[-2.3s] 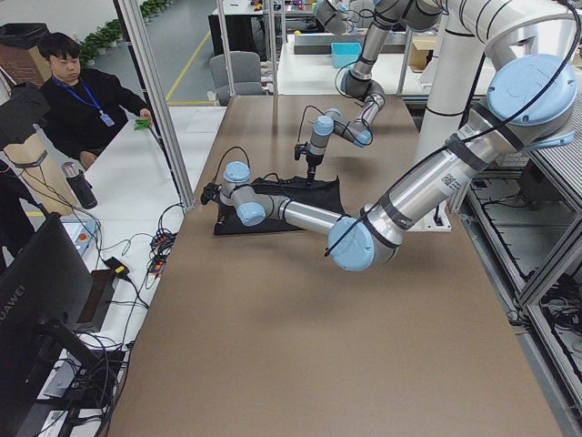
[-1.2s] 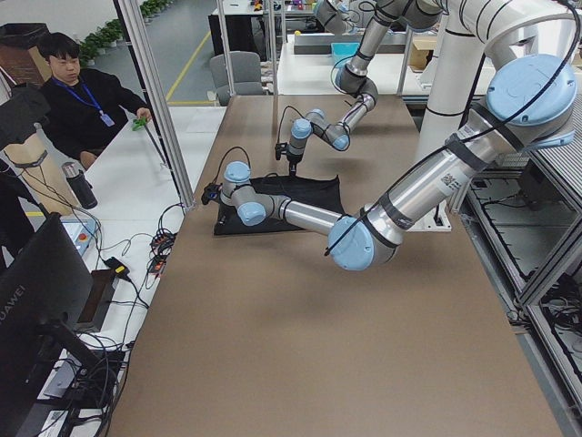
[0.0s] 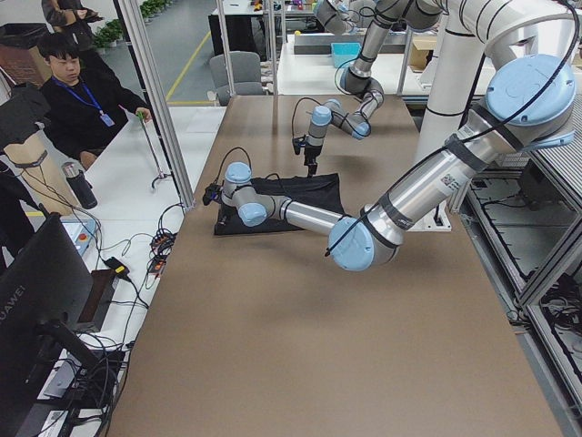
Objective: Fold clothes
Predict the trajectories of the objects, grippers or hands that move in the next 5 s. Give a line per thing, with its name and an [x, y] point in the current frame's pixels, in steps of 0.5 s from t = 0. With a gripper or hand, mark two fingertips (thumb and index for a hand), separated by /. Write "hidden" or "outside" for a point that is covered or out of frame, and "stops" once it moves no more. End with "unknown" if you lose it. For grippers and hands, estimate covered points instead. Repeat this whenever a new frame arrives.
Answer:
right gripper: [308, 179]/[312, 178] [322, 185]/[326, 184] [325, 187]/[329, 186] [326, 188]/[329, 187] [326, 189]/[330, 188] [326, 183]/[333, 182] [326, 175]/[336, 172] [324, 172]/[335, 168] [307, 176]/[316, 173] [283, 183]/[289, 181] [273, 183]/[279, 181]
hand on the right: [137, 113]/[145, 119] [140, 113]/[147, 118] [136, 107]/[142, 112] [131, 99]/[136, 105] [125, 91]/[129, 98] [106, 81]/[107, 83] [81, 70]/[80, 65] [71, 66]/[70, 57] stops

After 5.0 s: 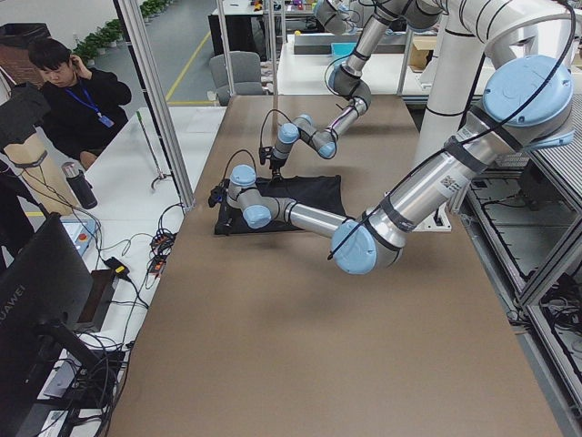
left gripper: [226, 235]/[229, 233] [236, 235]/[239, 234] [246, 236]/[250, 235] [271, 236]/[275, 235] [285, 234]/[289, 234] [289, 234]/[292, 233] [287, 238]/[291, 238] [292, 242]/[296, 240] [309, 242]/[313, 241] [325, 243]/[330, 241] [339, 242]/[346, 239]
right gripper: [273, 183]/[279, 181] [272, 176]/[277, 175] [271, 169]/[275, 169] [273, 164]/[276, 164] [275, 162]/[278, 162] [276, 163]/[279, 163] [276, 163]/[280, 163] [280, 165]/[284, 165] [290, 171]/[294, 171] [300, 177]/[305, 176] [307, 178]/[314, 178]
hand on the right: [72, 66]/[70, 57] [71, 65]/[69, 57] [71, 65]/[68, 57] [72, 65]/[68, 58] [71, 65]/[66, 57] [69, 64]/[63, 56] [71, 65]/[66, 57] [79, 70]/[76, 63] [99, 81]/[99, 80] [119, 92]/[122, 96] [130, 101]/[135, 108]

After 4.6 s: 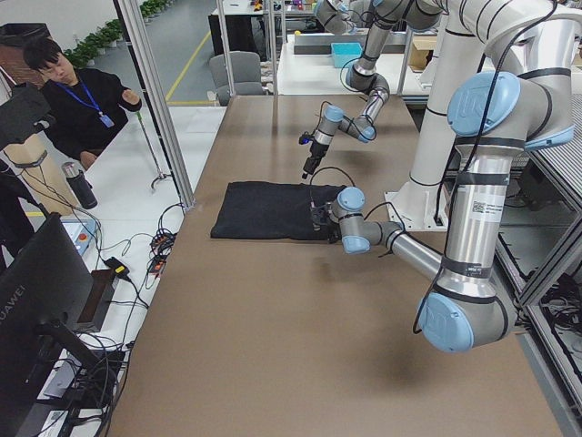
left gripper: [329, 243]/[335, 241] [342, 242]/[349, 238] [350, 241]/[360, 236] [351, 242]/[361, 236] [351, 242]/[360, 237] [349, 240]/[357, 237] [347, 239]/[353, 237] stops
right gripper: [303, 178]/[307, 178] [308, 178]/[316, 178] [311, 177]/[322, 177] [311, 177]/[322, 177] [313, 178]/[323, 178] [316, 181]/[327, 180] [320, 184]/[330, 182] [322, 187]/[331, 185] [322, 191]/[327, 189] [322, 192]/[326, 191] [325, 188]/[328, 187]
hand on the right: [124, 95]/[128, 100] [132, 103]/[138, 111] [136, 109]/[142, 118] [132, 111]/[137, 120] [123, 106]/[127, 112] [108, 91]/[112, 93] [93, 77]/[97, 73] [83, 68]/[87, 60] stops

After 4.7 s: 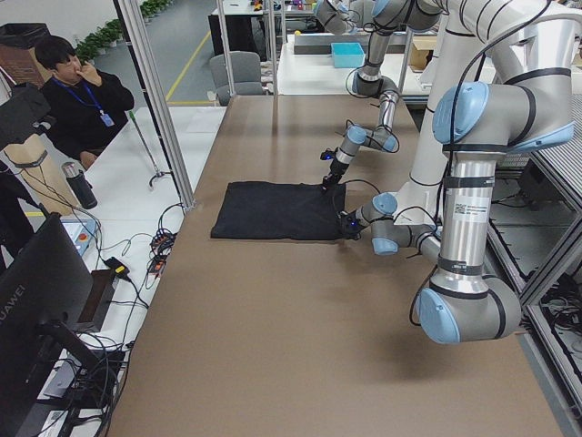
black garment: [280, 211] [285, 209] [289, 206] [292, 203] [293, 197] [288, 196] [281, 197] [275, 197] stops
left gripper: [346, 239]/[349, 239] [346, 233]/[350, 232] [347, 227]/[351, 226] [341, 216]/[344, 215] [323, 196]/[327, 196] [300, 193]/[304, 193] [276, 196]/[279, 196] [251, 199]/[255, 199] [248, 198]/[253, 196] [248, 195]/[255, 193] [248, 194]/[256, 190]
right gripper: [323, 191]/[326, 190] [327, 185]/[330, 184] [332, 178]/[335, 177] [334, 168]/[337, 168] [332, 154]/[334, 154] [318, 154]/[321, 154] [300, 160]/[303, 160] [282, 166]/[285, 166] [286, 172]/[289, 172] [292, 178]/[297, 178] [293, 182]/[299, 181]
hand on the right: [80, 68]/[85, 62] [80, 68]/[85, 62] [80, 68]/[85, 62] [80, 70]/[83, 64] [80, 73]/[79, 70] [82, 75]/[79, 74] [84, 77]/[81, 78] [86, 79]/[83, 81] [100, 91]/[100, 95] [116, 103]/[119, 111] [127, 113]/[133, 122]

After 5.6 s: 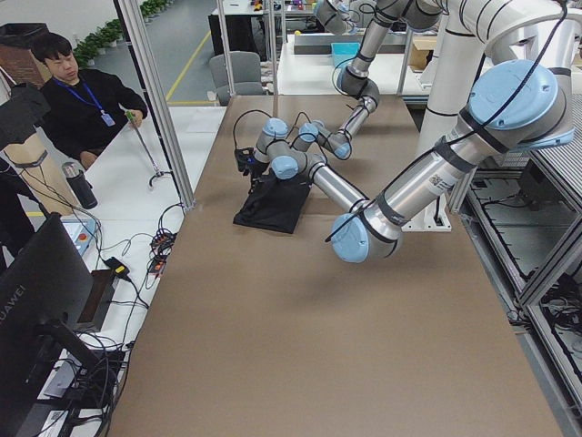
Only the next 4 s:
left gripper: [249, 194]/[256, 190] [256, 197]/[264, 192] [259, 201]/[267, 196] [259, 205]/[268, 200] [245, 210]/[254, 206] [231, 215]/[240, 213] [214, 255]/[222, 254] [196, 304]/[203, 304] [178, 354]/[184, 355]
right gripper: [280, 176]/[286, 175] [248, 164]/[253, 163] [244, 162]/[249, 161] [241, 161]/[246, 159] [244, 160]/[250, 158] [248, 159]/[253, 158] [258, 140]/[263, 139] [270, 117]/[276, 116] [282, 94]/[288, 93]
hand on the left: [95, 159]/[90, 169] [95, 159]/[90, 169] [95, 159]/[90, 169] [95, 159]/[90, 169] [95, 158]/[91, 168] [96, 158]/[92, 168] [103, 146]/[102, 157] [111, 132]/[114, 143] [119, 118]/[126, 130]
hand on the right: [127, 113]/[133, 122] [127, 113]/[133, 122] [127, 113]/[133, 122] [125, 111]/[130, 119] [109, 98]/[110, 99] [93, 85]/[90, 80] [88, 79]/[84, 72] [86, 76]/[82, 67] [83, 72]/[81, 62]

